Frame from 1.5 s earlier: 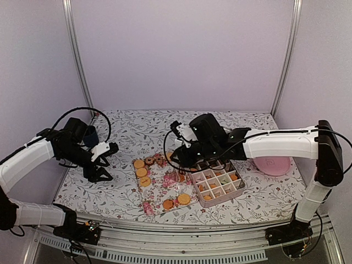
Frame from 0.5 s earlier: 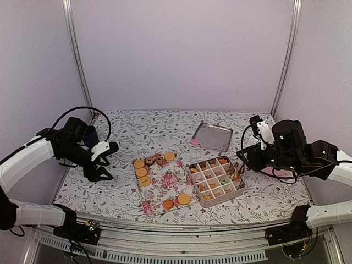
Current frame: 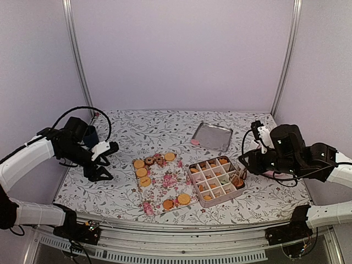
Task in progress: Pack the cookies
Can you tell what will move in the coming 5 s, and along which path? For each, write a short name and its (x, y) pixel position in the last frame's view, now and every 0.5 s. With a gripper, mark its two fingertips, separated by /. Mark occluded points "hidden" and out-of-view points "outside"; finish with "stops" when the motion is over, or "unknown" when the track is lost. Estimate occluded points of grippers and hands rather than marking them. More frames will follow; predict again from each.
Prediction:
metal tongs: (246, 167) (230, 160) (214, 153) (182, 160) (156, 167) (148, 168) (144, 169) stops
round orange cookie: (238, 182) (238, 184) (239, 186) (239, 186) (239, 186) (239, 186) (239, 186) (239, 186) (239, 186) (239, 186) (238, 195)
pink tin lid with bunny picture: (212, 137) (212, 137) (212, 137) (212, 137) (212, 137) (212, 137) (212, 137) (212, 137) (212, 137) (214, 139) (214, 145)
round pink cookie: (195, 142) (195, 142) (195, 142) hidden (195, 142) hidden (195, 142) (195, 142) (195, 142) (198, 145) (198, 153)
robot's left gripper: (109, 165)/(112, 178) (109, 165)/(112, 178) (109, 165)/(112, 178) (105, 165)/(109, 177) (98, 167)/(103, 178) (99, 168)/(104, 178) (99, 167)/(104, 178) (99, 166)/(104, 177) (98, 166)/(104, 177) (98, 163)/(103, 174) (104, 164)/(108, 176)
robot's right gripper: (240, 158)/(248, 155) (238, 160)/(248, 157) (225, 144)/(235, 141) (166, 153)/(175, 148) (140, 156)/(150, 152) (148, 161)/(164, 155) (207, 136)/(226, 137) (227, 140)/(240, 143) (224, 142)/(233, 144) (229, 143)/(229, 143) (237, 150)/(238, 150)

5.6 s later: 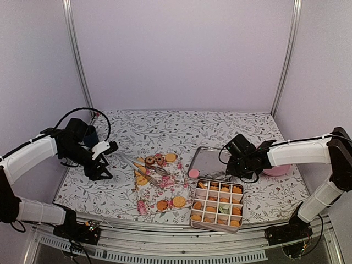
pink tin lid with bunny picture: (211, 163) (194, 134) (183, 142) (177, 132) (171, 122) (164, 127) (155, 154) (152, 156) (154, 156) (156, 156) (163, 156)
round pink cookie: (194, 173) (175, 151) (180, 165) (177, 170) (174, 176) (172, 179) hidden hidden hidden (172, 179) (172, 179)
robot's left gripper: (108, 165)/(112, 177) (109, 166)/(112, 178) (109, 166)/(112, 177) (114, 156)/(118, 167) (117, 155)/(121, 167) (129, 127)/(130, 141) (131, 127)/(129, 142) (138, 142)/(137, 146) (139, 146)/(139, 147) (139, 139)/(139, 141) (151, 144)/(151, 145)
robot's right gripper: (234, 170)/(234, 170) (219, 140)/(220, 140) (204, 140)/(204, 140) (192, 139)/(192, 139) (184, 137)/(184, 137) (191, 125)/(191, 125) (182, 146)/(182, 146) (178, 146)/(179, 146) (174, 153)/(195, 135) (245, 168)/(246, 168) (260, 202)/(260, 202)

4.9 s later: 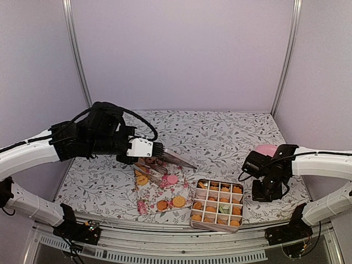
metal tongs: (143, 168) (139, 163) (135, 154) (134, 155) (134, 155) (134, 155) (134, 155) (133, 153) (130, 150) stops
round orange cookie: (235, 223) (223, 221) (193, 217) (193, 217) (193, 217) (193, 217) hidden hidden hidden hidden hidden
pink tin lid with bunny picture: (163, 156) (163, 156) (160, 166) (157, 190) (159, 193) (159, 198) (160, 199) (158, 192) (157, 178) (162, 174) (164, 173)
pink cookie tin with dividers: (217, 205) (205, 205) (172, 205) (171, 205) (171, 205) (171, 205) (171, 204) (170, 198) (170, 187) (171, 183) (171, 182)
round pink cookie: (172, 179) (164, 179) (142, 178) hidden hidden (142, 177) (142, 177) (142, 177) hidden (133, 171) (133, 171)
floral tray with cookies: (162, 183) (154, 180) (134, 172) (134, 172) (134, 172) (134, 172) (134, 172) (132, 170) (129, 166) stops
robot's left gripper: (150, 144)/(150, 146) (151, 146)/(151, 148) (144, 163)/(144, 164) (140, 190)/(140, 191) (142, 192)/(141, 197) (142, 204)/(139, 208) (143, 203)/(139, 207) (142, 199)/(138, 203) (145, 185)/(141, 189) (149, 182)/(145, 185) (151, 181)/(147, 185)
robot's right gripper: (261, 200)/(261, 200) (228, 199)/(228, 199) (198, 175)/(198, 175) (218, 171)/(219, 171) (219, 173)/(219, 173) (193, 192)/(193, 192) (188, 224)/(188, 224) (182, 222)/(182, 222) (179, 202)/(179, 201) (178, 180)/(190, 175) (184, 163)/(198, 160)

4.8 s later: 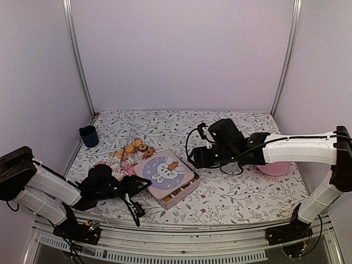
pink tin lid with bunny picture: (164, 173) (165, 173) (165, 173) (165, 173) (168, 173) (171, 173) stops
robot's left gripper: (150, 182)/(146, 184) (152, 177)/(145, 183) (143, 178)/(133, 192) (141, 161)/(136, 180) (145, 165)/(142, 180) (149, 173)/(145, 187) (150, 171)/(146, 186) (150, 168)/(146, 184) (147, 163)/(145, 181) stops
robot's right gripper: (188, 159)/(201, 157) (180, 167)/(194, 164) (181, 170)/(194, 168) (185, 170)/(197, 168) (189, 172)/(201, 170) (195, 169)/(207, 168) (196, 166)/(207, 165) (189, 157)/(200, 156) (180, 164)/(191, 162) (183, 163)/(194, 160) (191, 153)/(200, 152)

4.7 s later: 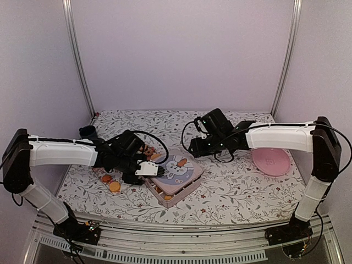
robot's left gripper: (146, 164)/(143, 181) (145, 165)/(143, 181) (144, 166)/(142, 181) (144, 167)/(142, 180) (143, 168)/(141, 181) (142, 164)/(140, 179) (143, 166)/(142, 180) (145, 169)/(144, 182) (147, 169)/(144, 183) (148, 168)/(145, 182) (154, 161)/(153, 175)
robot's right gripper: (190, 150)/(201, 148) (191, 158)/(200, 157) (187, 160)/(195, 159) (185, 149)/(193, 147) (179, 164)/(186, 162) (188, 172)/(195, 170) (193, 171)/(200, 170) (180, 152)/(188, 150) (178, 162)/(185, 161) (187, 177)/(194, 176) (188, 177)/(194, 176)

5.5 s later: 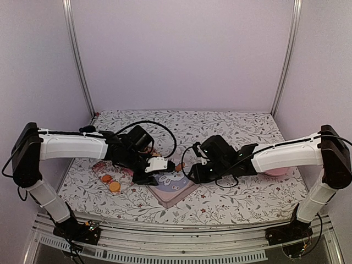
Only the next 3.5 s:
robot's left gripper: (157, 174)/(156, 185) (149, 136)/(152, 153) (97, 114)/(111, 126) (88, 139)/(103, 146) (89, 140)/(105, 145) (88, 134)/(104, 138) (87, 145)/(105, 151) (88, 148)/(106, 154)
robot's right gripper: (189, 176)/(196, 175) (189, 171)/(207, 169) (216, 153)/(237, 154) (256, 140)/(275, 145) (277, 146)/(295, 150) (268, 135)/(287, 137) stops

